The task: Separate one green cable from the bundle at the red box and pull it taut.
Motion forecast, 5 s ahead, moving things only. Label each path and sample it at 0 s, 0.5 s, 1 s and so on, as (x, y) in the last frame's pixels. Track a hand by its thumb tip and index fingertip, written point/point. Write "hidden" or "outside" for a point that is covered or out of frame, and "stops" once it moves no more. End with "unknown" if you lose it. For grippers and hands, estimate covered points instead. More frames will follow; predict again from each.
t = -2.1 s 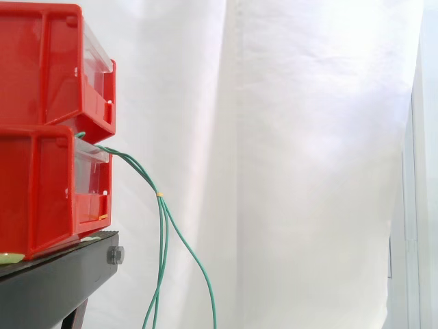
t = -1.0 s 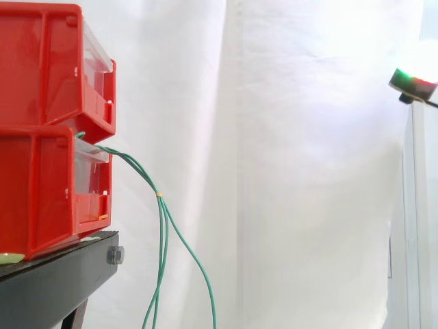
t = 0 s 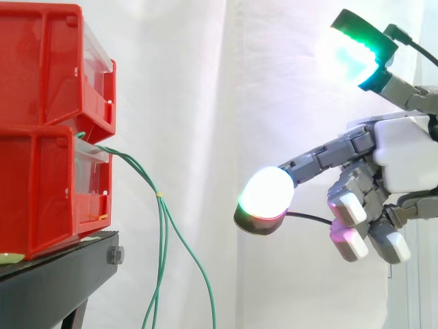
green cable: (175, 228) (175, 228) (175, 228) (175, 228) (175, 228) (175, 228) (175, 227) (178, 226) (182, 223) (191, 220) (202, 216)
pair of green cables: (164, 217) (164, 217) (164, 217) (164, 217) (164, 217) (164, 217) (164, 217) (165, 216) (168, 215) (171, 212) (175, 209)
five-fingered robot hand: (328, 58)/(255, 195) (309, 91)/(234, 220) (286, 124)/(210, 242) (260, 132)/(182, 249) (218, 167)/(136, 291) (202, 152)/(116, 293) (193, 139)/(108, 290) (191, 137)/(110, 291) (195, 145)/(116, 300) (196, 129)/(122, 284) (198, 110)/(129, 263)

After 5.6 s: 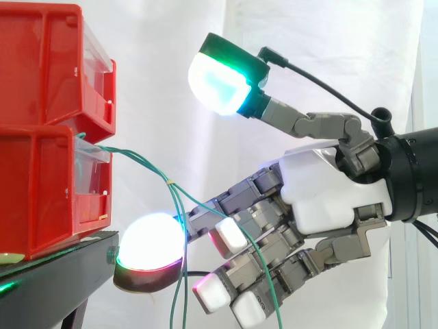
green cable: (216, 212) (238, 189) (264, 159) (289, 141) (303, 141) (302, 148) (300, 149) (301, 141) (301, 130) (296, 135) (290, 139)
pair of green cables: (179, 206) (189, 197) (200, 185) (207, 177) (210, 176) (216, 182) (218, 183) (218, 178) (218, 171) (209, 178) (204, 183)
five-fingered robot hand: (201, 88)/(138, 237) (202, 73)/(150, 213) (203, 65)/(165, 190) (204, 65)/(178, 177) (206, 81)/(190, 180) (216, 118)/(215, 200) (219, 135)/(225, 207) (215, 124)/(221, 192) (211, 108)/(214, 174) (196, 104)/(196, 172) (186, 103)/(183, 171)

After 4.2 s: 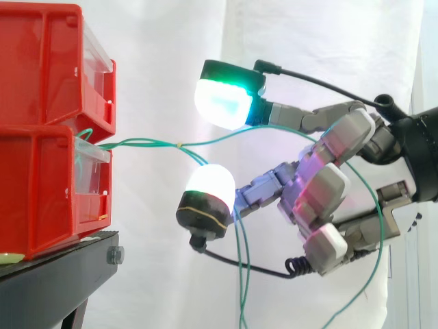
green cable: (298, 133) (294, 136) (287, 141) (276, 161) (262, 178) (263, 174) (271, 163) (266, 168) (264, 170) (272, 153) (272, 157)
pair of green cables: (216, 174) (205, 181) (203, 184) (198, 191) (194, 196) (194, 195) (193, 192) (191, 195) (190, 197) (193, 191) (198, 191)
five-fingered robot hand: (207, 110)/(210, 176) (189, 101)/(187, 169) (184, 104)/(181, 173) (181, 128)/(178, 190) (182, 161)/(180, 215) (180, 160)/(180, 212) (176, 146)/(176, 199) (173, 150)/(170, 208) (168, 149)/(164, 211) (167, 129)/(164, 183) (172, 146)/(173, 190)

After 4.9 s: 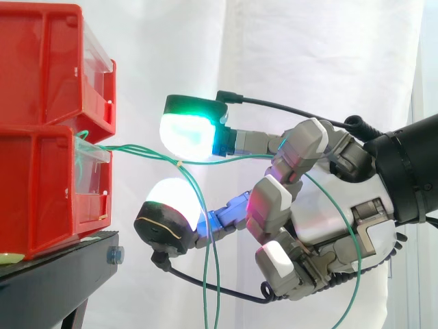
green cable: (272, 157) (272, 157) (272, 156) (274, 149) (278, 142) (282, 134) (283, 131) (282, 121) (267, 148) (262, 159) (264, 157)
pair of green cables: (198, 191) (198, 193) (199, 195) (203, 190) (205, 185) (197, 180) (187, 181) (191, 179) (186, 192) (188, 195) (191, 193)
five-fingered robot hand: (172, 143)/(173, 191) (173, 155)/(174, 190) (174, 167)/(175, 189) (180, 165)/(181, 185) (185, 162)/(188, 181) (189, 149)/(193, 185) (178, 116)/(173, 176) (155, 83)/(139, 141) (157, 112)/(144, 173) (167, 131)/(155, 189) (172, 142)/(161, 189)

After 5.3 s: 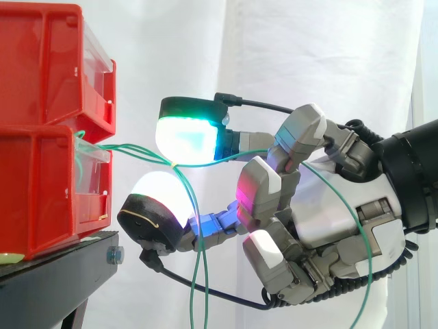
green cable: (270, 151) (272, 151) (280, 161) (289, 170) (299, 170) (301, 166) (301, 158) (302, 149) (302, 153) (301, 132) (301, 112)
pair of green cables: (192, 193) (193, 197) (196, 200) (199, 202) (223, 192) (264, 166) (268, 151) (277, 142) (276, 146) (279, 131) (287, 119)
five-fingered robot hand: (171, 148)/(161, 184) (172, 158)/(162, 183) (181, 174)/(171, 194) (190, 189)/(181, 205) (220, 185)/(211, 202) (269, 163)/(259, 179) (280, 148)/(270, 165) (287, 140)/(277, 157) (290, 147)/(281, 163) (285, 123)/(277, 145) (281, 98)/(279, 131)

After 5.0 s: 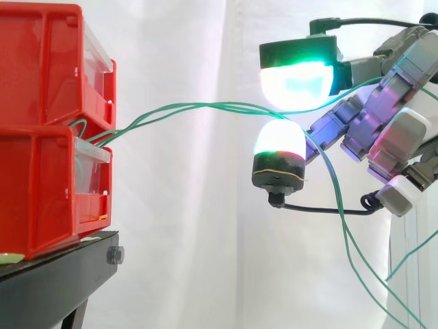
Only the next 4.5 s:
green cable: (301, 112) (296, 102) (301, 77) (304, 101) (287, 135) (270, 170) (253, 204) (128, 223) (127, 221) (118, 219)
five-fingered robot hand: (281, 98)/(279, 131) (267, 87)/(279, 132) (259, 80)/(278, 133) (283, 101)/(275, 132) (294, 101)/(277, 132) (304, 101)/(279, 133) (315, 100)/(281, 134) (296, 90)/(280, 135) (269, 80)/(283, 135) (262, 89)/(281, 128)

